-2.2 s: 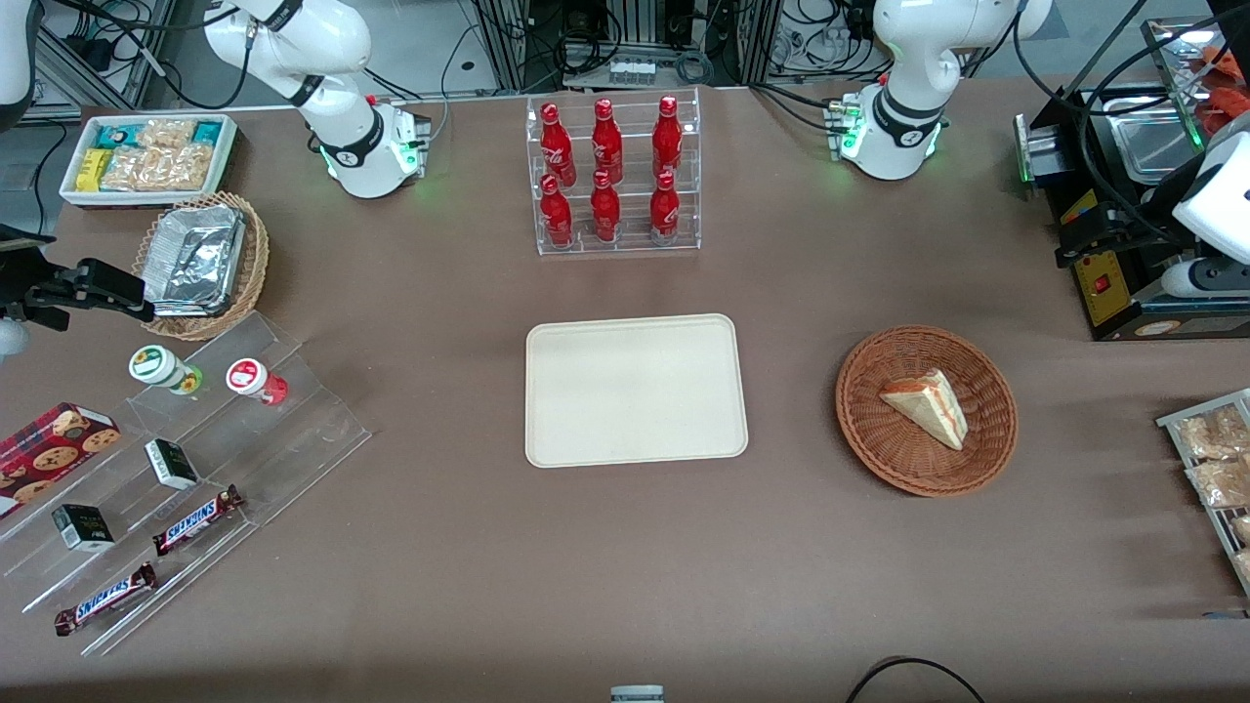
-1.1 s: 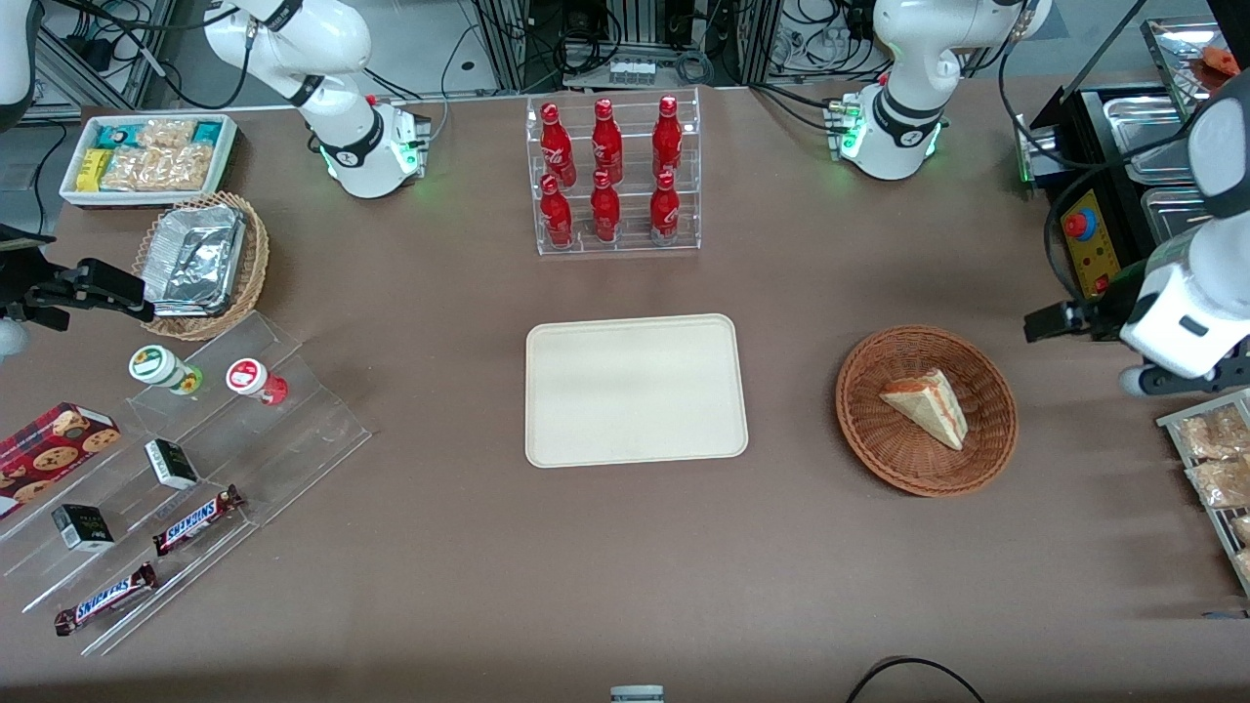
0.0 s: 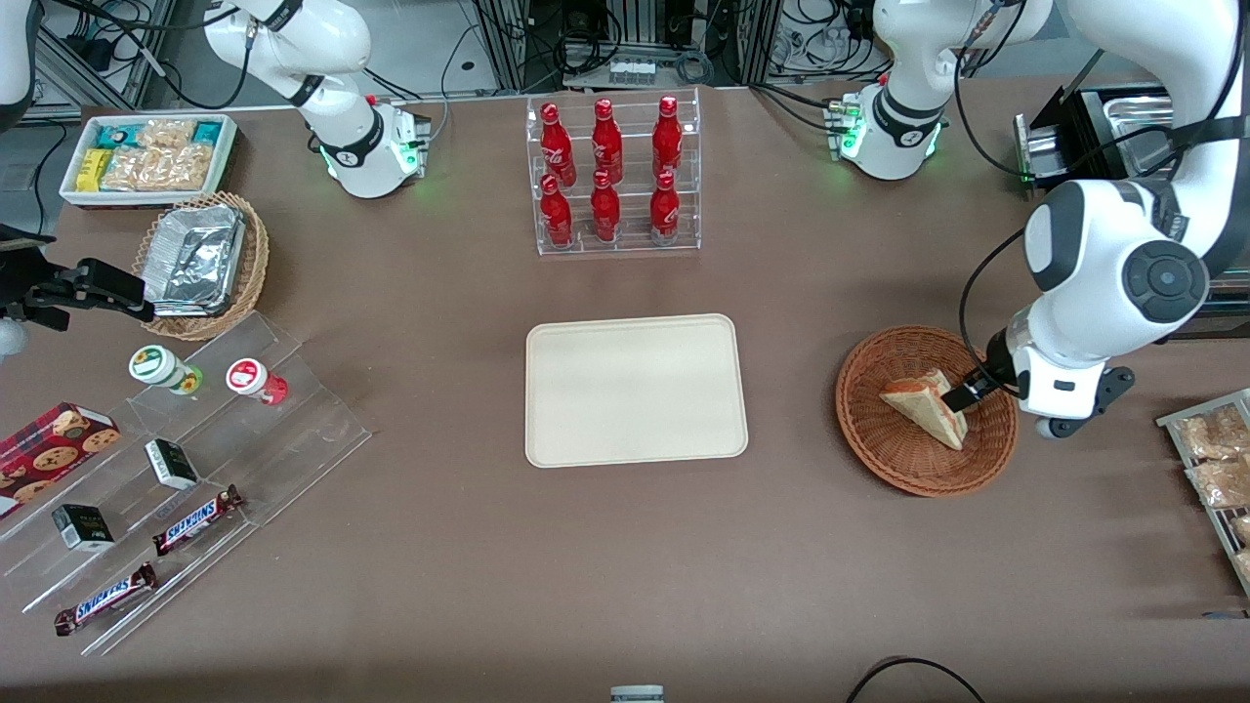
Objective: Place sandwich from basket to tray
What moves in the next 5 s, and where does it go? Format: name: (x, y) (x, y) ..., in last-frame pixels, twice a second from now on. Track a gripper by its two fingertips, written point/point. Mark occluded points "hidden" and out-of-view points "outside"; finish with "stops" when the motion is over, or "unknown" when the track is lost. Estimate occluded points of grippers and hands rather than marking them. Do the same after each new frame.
triangular sandwich: (930, 406) (930, 406) (930, 406) (930, 406) (930, 406) (932, 405) (942, 398) (921, 388) (809, 384) (705, 379) (651, 373)
gripper: (949, 400)/(993, 365) (927, 392)/(968, 358) (924, 390)/(965, 356) (919, 402)/(958, 369) (915, 407)/(953, 375) (923, 397)/(937, 386) (942, 383)/(950, 377) (928, 372)/(937, 367) (805, 355)/(814, 352) (696, 336)/(705, 335) (640, 341)/(648, 340)

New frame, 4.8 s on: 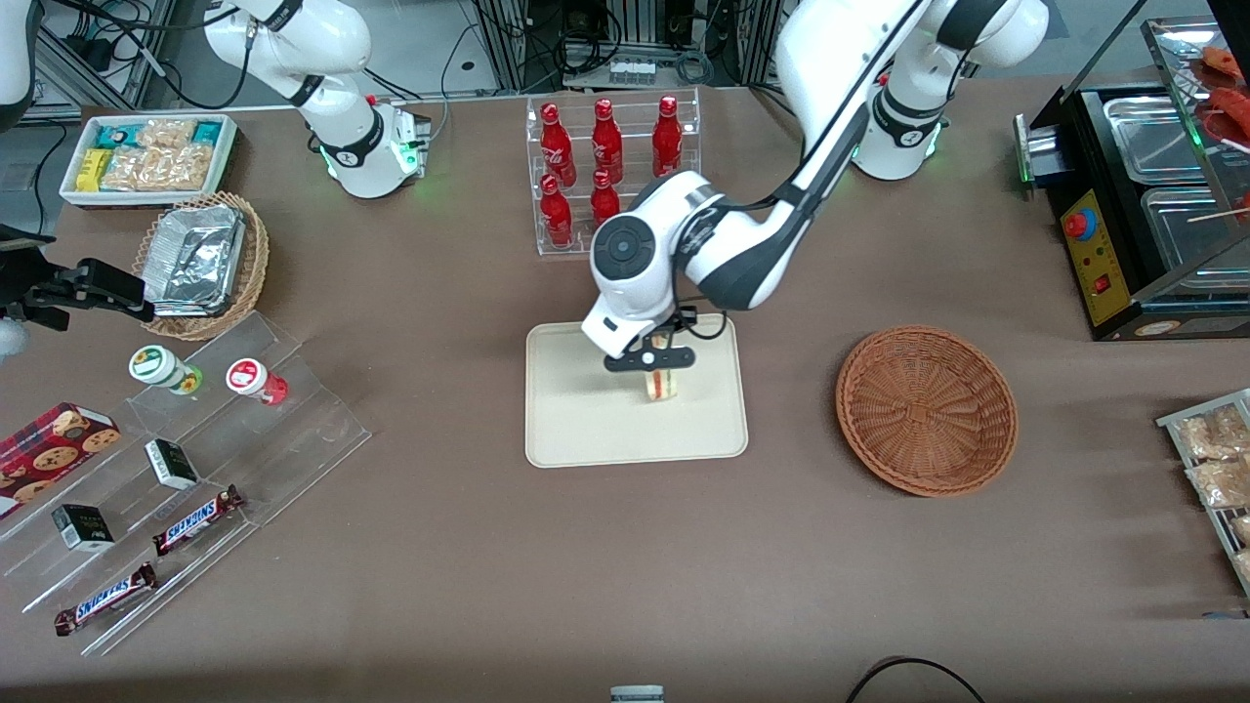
triangular sandwich: (658, 371) (637, 377) (628, 387) stops
gripper: (654, 336)/(662, 335) (630, 351)/(639, 350) (625, 366)/(634, 366) (616, 371)/(639, 370) (606, 372)/(659, 366) (656, 371)/(714, 355) (766, 363)/(830, 338) (886, 334)/(954, 308) (983, 304)/(1056, 279) (1026, 287)/(1102, 268) (1070, 264)/(1148, 251)

